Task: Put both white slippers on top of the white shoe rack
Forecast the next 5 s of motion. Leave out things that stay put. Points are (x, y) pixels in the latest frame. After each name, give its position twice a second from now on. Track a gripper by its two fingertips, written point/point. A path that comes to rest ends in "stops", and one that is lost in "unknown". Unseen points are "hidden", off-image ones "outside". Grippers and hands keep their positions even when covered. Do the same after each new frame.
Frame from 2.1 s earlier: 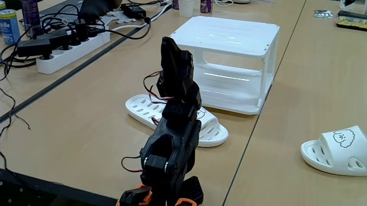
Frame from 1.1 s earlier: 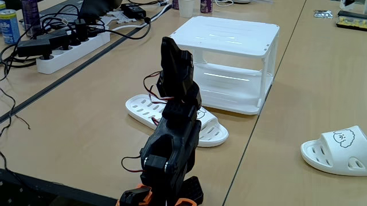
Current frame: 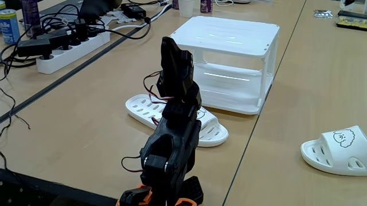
white slipper with cartoon print: (177, 120) (177, 120) (177, 120) (177, 120) (177, 120) (177, 120) (177, 120) (176, 120) (171, 118) (162, 116) (149, 113)
gripper: (167, 37)/(167, 36) (168, 36)/(168, 35) outside (245, 13)/(245, 13) (278, 59)/(278, 60) (255, 106)/(255, 106) (240, 119)/(239, 119) (234, 129)/(234, 130) (220, 129)/(220, 130) (198, 131)/(197, 131) (171, 128)/(171, 129)

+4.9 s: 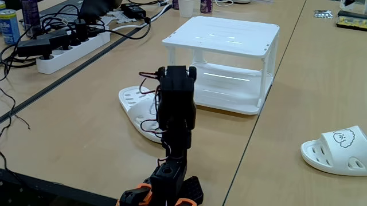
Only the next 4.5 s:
gripper: (177, 129)/(177, 129) (163, 125)/(163, 125) (170, 115)/(169, 120) (154, 106)/(154, 114) (150, 99)/(149, 109) (155, 98)/(153, 111) (162, 110)/(160, 123) (158, 108)/(156, 121) (156, 100)/(154, 113) (156, 102)/(154, 114)

